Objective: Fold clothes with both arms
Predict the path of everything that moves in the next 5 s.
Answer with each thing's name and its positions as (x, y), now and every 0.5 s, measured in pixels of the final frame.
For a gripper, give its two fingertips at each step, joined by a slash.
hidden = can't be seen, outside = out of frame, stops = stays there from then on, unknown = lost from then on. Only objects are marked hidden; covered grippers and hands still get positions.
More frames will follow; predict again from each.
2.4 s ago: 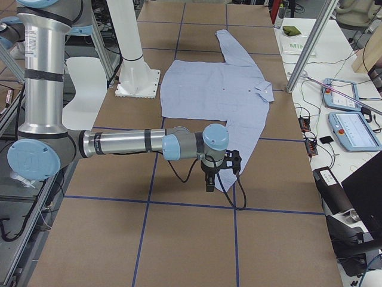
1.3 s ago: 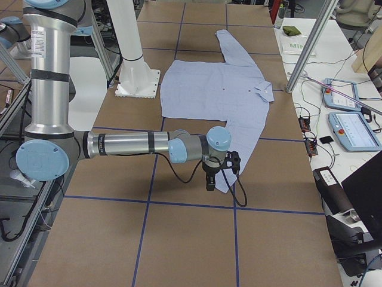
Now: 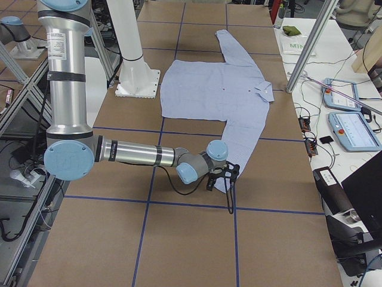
light blue shirt: (221, 97) (221, 97) (221, 97) (221, 96) (220, 95) (219, 92) (218, 90) stops
robot's left gripper: outside outside outside outside outside outside outside outside outside outside (220, 5)/(219, 9)
robot's right gripper: (215, 174)/(210, 187) (214, 176)/(209, 188) (211, 182)/(211, 182) (217, 167)/(216, 167) (237, 129)/(237, 129) (240, 85)/(240, 85) (238, 63)/(238, 63) (236, 60)/(236, 60) (234, 58)/(234, 58) (232, 54)/(231, 60) (235, 52)/(230, 63)

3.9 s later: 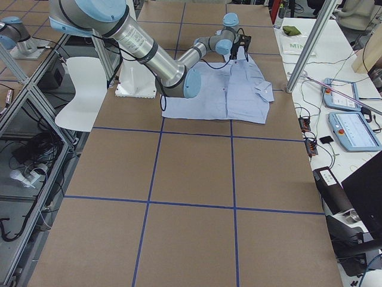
robot's left gripper: outside outside (219, 1)/(217, 5) (221, 17)/(222, 21) (220, 27)/(222, 30) (221, 30)/(222, 31) (220, 31)/(221, 32) (220, 31)/(220, 32) (221, 33)/(221, 33) (232, 40)/(232, 40) (237, 56)/(237, 56)
robot's right gripper: (235, 59)/(235, 59) (232, 56)/(231, 59) (234, 51)/(230, 61) (236, 60)/(231, 72) (234, 64)/(229, 76) (234, 65)/(229, 77) (234, 65)/(229, 77) (234, 66)/(229, 77) (238, 67)/(232, 79) (246, 81)/(238, 94) (248, 99)/(242, 113)

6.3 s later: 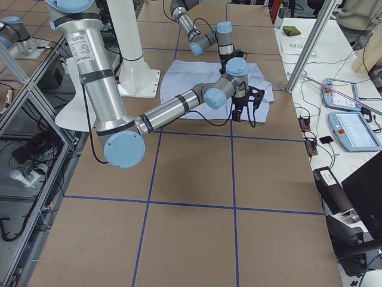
robot's left gripper: (229, 86)/(229, 86) (229, 89)/(230, 89) (226, 90)/(231, 91) (219, 80)/(226, 81) (209, 63)/(211, 63) (206, 55)/(206, 56) stops
robot's right gripper: (245, 107)/(239, 121) (244, 109)/(238, 123) (243, 110)/(236, 124) (224, 104)/(217, 117) (191, 97)/(182, 109) (169, 100)/(160, 108) (167, 106)/(157, 114) (167, 110)/(158, 117) (166, 112)/(158, 118) (166, 112)/(158, 118) (165, 114)/(161, 118)

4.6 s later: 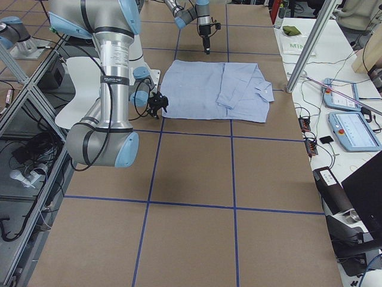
robot's left gripper: (206, 53)/(208, 55) (206, 53)/(208, 55) (206, 53)/(208, 55) (206, 52)/(209, 54) (192, 57)/(196, 61) (183, 55)/(187, 60) (178, 57)/(181, 61) (176, 59)/(179, 63) (176, 60)/(177, 63) (176, 61)/(177, 61) (175, 56)/(175, 56)
robot's right gripper: (166, 112)/(159, 118) (165, 114)/(161, 117) (164, 115)/(164, 115) (165, 112)/(165, 112) stops

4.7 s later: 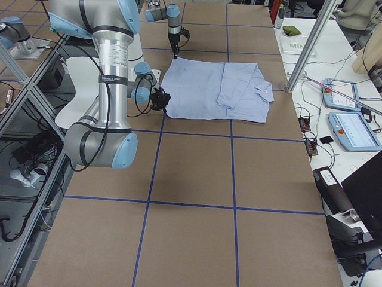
light blue shirt: (216, 91) (216, 90) (218, 90) (224, 89) (229, 89) (233, 90) (236, 90) (239, 90) stops
robot's left gripper: (176, 60)/(176, 60) (174, 53)/(174, 53) (186, 46)/(186, 46) (197, 38)/(197, 38) (202, 38)/(202, 38) (217, 42)/(217, 42) (229, 47)/(229, 47) (242, 51)/(242, 51) (250, 56)/(250, 56) (253, 59)/(253, 59) (253, 58)/(256, 60)
robot's right gripper: (165, 112)/(165, 112) (166, 106)/(166, 107) (180, 101)/(179, 101) (192, 92)/(191, 92) (199, 88)/(199, 88) (218, 89)/(218, 89) (238, 95)/(238, 95) (249, 105)/(249, 105) (254, 109)/(254, 109) (260, 114)/(260, 114) (268, 109)/(263, 114)

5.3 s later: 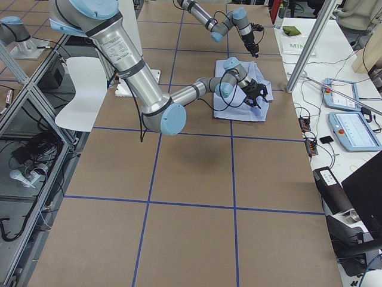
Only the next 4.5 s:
light blue shirt: (242, 91) (242, 91) (242, 91) (242, 91) (241, 91) (237, 92) (219, 96) (202, 100) (189, 102) (181, 103)
robot's left gripper: (254, 57)/(257, 58) (252, 53)/(254, 54) (251, 52)/(253, 52) (251, 51)/(253, 52) (250, 51)/(253, 52) (250, 51)/(253, 52) (247, 50)/(250, 51) (232, 48)/(235, 47) (209, 51)/(212, 51) (199, 63)/(202, 64)
robot's right gripper: (267, 103)/(261, 109) (235, 102)/(229, 109) (221, 108)/(213, 114) (220, 112)/(213, 118) (220, 114)/(215, 117) (216, 111)/(215, 112) (186, 99)/(186, 99) (146, 91)/(146, 92) (153, 88)/(145, 91) (201, 87)/(188, 95)

